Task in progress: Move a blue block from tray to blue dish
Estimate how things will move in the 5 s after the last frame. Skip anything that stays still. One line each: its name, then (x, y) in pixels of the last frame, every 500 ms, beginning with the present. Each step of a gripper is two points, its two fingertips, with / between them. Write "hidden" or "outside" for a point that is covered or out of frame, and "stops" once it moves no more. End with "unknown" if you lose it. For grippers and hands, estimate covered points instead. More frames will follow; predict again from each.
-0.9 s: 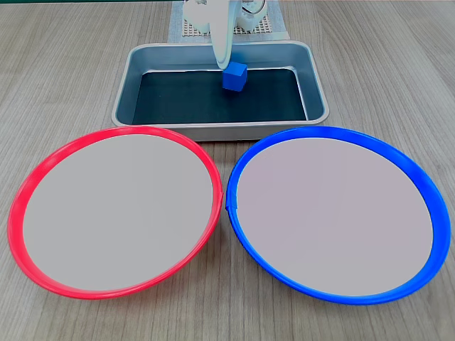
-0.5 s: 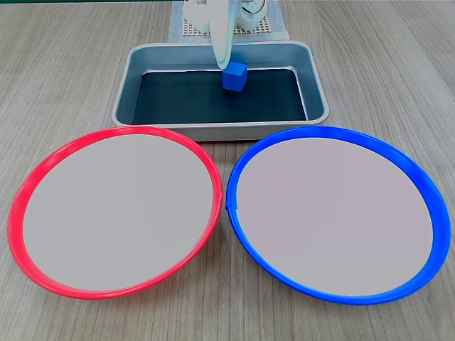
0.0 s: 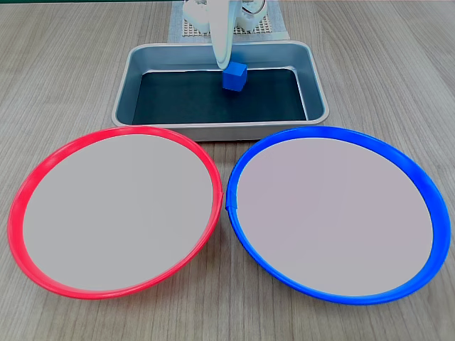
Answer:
blue block: (235, 77) (235, 77) (234, 76) (232, 76) (232, 71) (328, 110) (357, 206) (348, 231) (343, 232) stops
white robot gripper: (222, 63)/(223, 68) (228, 63)/(230, 68) (217, 65)/(237, 70) (206, 68)/(244, 72) (217, 72)/(245, 77) (310, 115)/(351, 123) (329, 170)/(397, 203) outside (231, 56)/(231, 63) (223, 63)/(224, 68) (225, 63)/(225, 68)

